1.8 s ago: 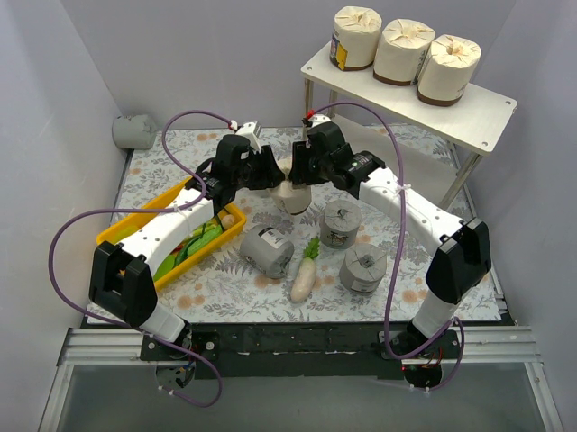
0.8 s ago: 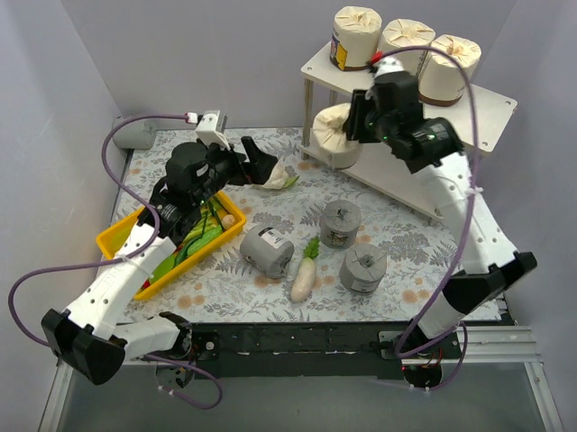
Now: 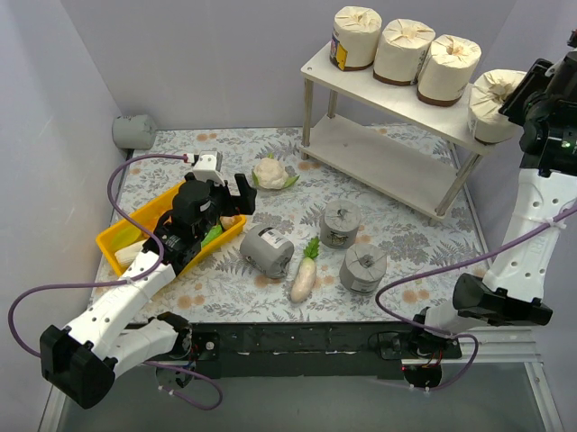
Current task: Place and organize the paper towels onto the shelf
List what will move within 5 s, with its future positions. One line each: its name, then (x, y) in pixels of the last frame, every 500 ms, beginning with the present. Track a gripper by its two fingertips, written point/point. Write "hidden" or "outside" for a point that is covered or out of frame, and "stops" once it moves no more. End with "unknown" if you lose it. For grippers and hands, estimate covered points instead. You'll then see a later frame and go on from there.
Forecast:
cream wrapped paper roll: (497, 106) (508, 99) (501, 91) (499, 86) stops
robot's left gripper: (223, 188)/(255, 189) (223, 188)/(255, 189) (222, 188)/(255, 189) (222, 188)/(255, 189) (222, 188)/(255, 189) (222, 188)/(255, 189) (220, 187)/(253, 188) (208, 183)/(243, 182) (203, 183)/(237, 179) (189, 184)/(223, 176) (171, 186)/(205, 173)
robot's right gripper: (510, 97)/(524, 103) (524, 91)/(536, 98) (519, 77)/(538, 89) (521, 73)/(542, 86) (517, 75)/(535, 86) (510, 73)/(527, 83) (504, 71)/(528, 86) (508, 80)/(537, 94) (404, 133)/(430, 135) (316, 222)/(334, 219) (281, 243)/(297, 244)

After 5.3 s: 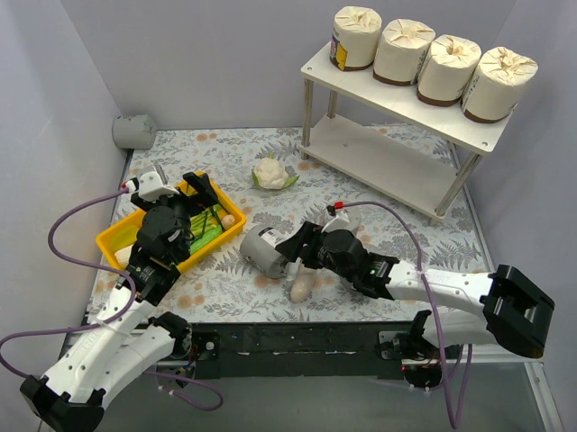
grey wrapped paper roll: (267, 250) (267, 250) (265, 249) (263, 246) (265, 243) (267, 240) (266, 241) (265, 241) (268, 231) (280, 200) hidden
robot's right gripper: (277, 246)/(294, 250) (271, 253)/(288, 258) (266, 252)/(282, 258) (269, 247)/(279, 249) (264, 236)/(278, 232) (270, 242)/(290, 238) (271, 246)/(289, 245) (268, 244)/(281, 244) (274, 243)/(280, 243) (278, 204)/(286, 200) (354, 151)/(363, 145)

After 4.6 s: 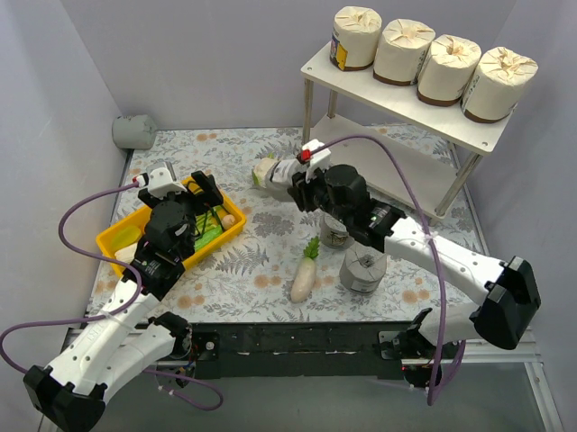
grey wrapped paper roll: (289, 181) hidden (397, 159) (405, 165) (407, 171) (411, 172) (419, 170) (426, 168) (430, 170) stops
robot's right gripper: (289, 188)/(298, 183) (367, 155)/(376, 148) (382, 165)/(389, 158) (392, 172)/(401, 164) (397, 172)/(411, 161) (384, 165)/(394, 157) (384, 169)/(391, 163) (405, 171)/(413, 166) (370, 168)/(381, 163) (352, 212)/(368, 209) (355, 244)/(370, 244)

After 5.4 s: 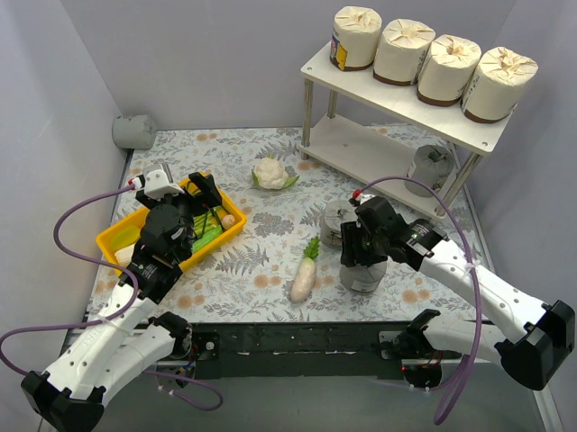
grey wrapped paper roll: (363, 268) (363, 268) (365, 263) (374, 232) (381, 194) (389, 159) (396, 159) (394, 162) (394, 159) (398, 154) (398, 154)
robot's right gripper: (341, 261)/(359, 257) (342, 263)/(361, 259) (347, 265)/(360, 262) (358, 251)/(366, 247) (368, 188)/(376, 183) (372, 167)/(379, 162) (380, 162)/(390, 155) (384, 159)/(394, 151) (370, 160)/(377, 154) (379, 167)/(385, 162) (350, 175)/(364, 168)

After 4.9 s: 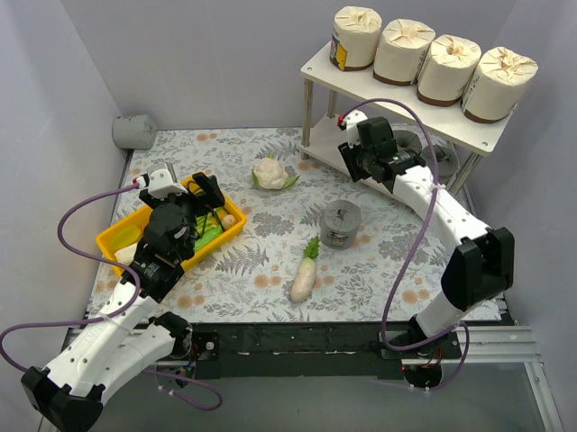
grey wrapped paper roll: (340, 224) (340, 224) (341, 223) (345, 222) (347, 222) (349, 222) (351, 211) (325, 189) (306, 182) (299, 184) (297, 195)
robot's left gripper: (178, 185)/(213, 175) (178, 185)/(213, 175) (179, 185)/(213, 175) (179, 185)/(214, 175) (179, 185)/(214, 175) (179, 185)/(214, 175) (199, 188)/(233, 182) (243, 200)/(267, 194) (263, 189)/(279, 189) (271, 186)/(283, 190) (279, 191)/(286, 194)
robot's right gripper: (353, 170)/(365, 163) (320, 218)/(334, 210) (320, 225)/(336, 215) (329, 222)/(344, 212) (332, 222)/(347, 211) (335, 222)/(351, 212) (341, 212)/(350, 208) (324, 182)/(333, 179) (318, 180)/(321, 177) (315, 183)/(316, 181) (313, 187)/(314, 184)

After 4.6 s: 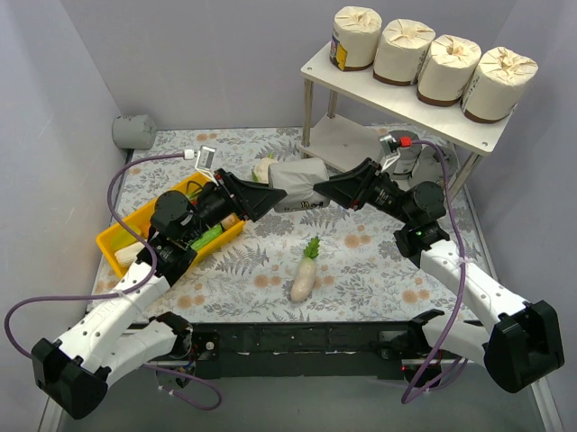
grey wrapped paper roll: (298, 185) (297, 198) (292, 250) (301, 265) (307, 266) (307, 266) (305, 266) stops
white radish with green leaves: (305, 273) (305, 273) (333, 285) (357, 316) (367, 332) stops
robot's left gripper: (274, 186)/(285, 191) (280, 192)/(287, 194) (284, 186)/(290, 186) (270, 198)/(284, 196) (269, 241)/(285, 238) (278, 254)/(290, 250) (279, 258)/(290, 255) (280, 258)/(290, 255) (279, 257)/(289, 254) (271, 232)/(290, 227) (268, 241)/(286, 237)
robot's right gripper: (315, 183)/(316, 181) (313, 188)/(315, 184) (329, 189)/(348, 187) (329, 211)/(350, 206) (324, 249)/(340, 247) (321, 260)/(331, 259) (317, 257)/(323, 258) (315, 257)/(321, 257) (315, 257)/(318, 257) (317, 243)/(319, 242) (318, 250)/(328, 248)

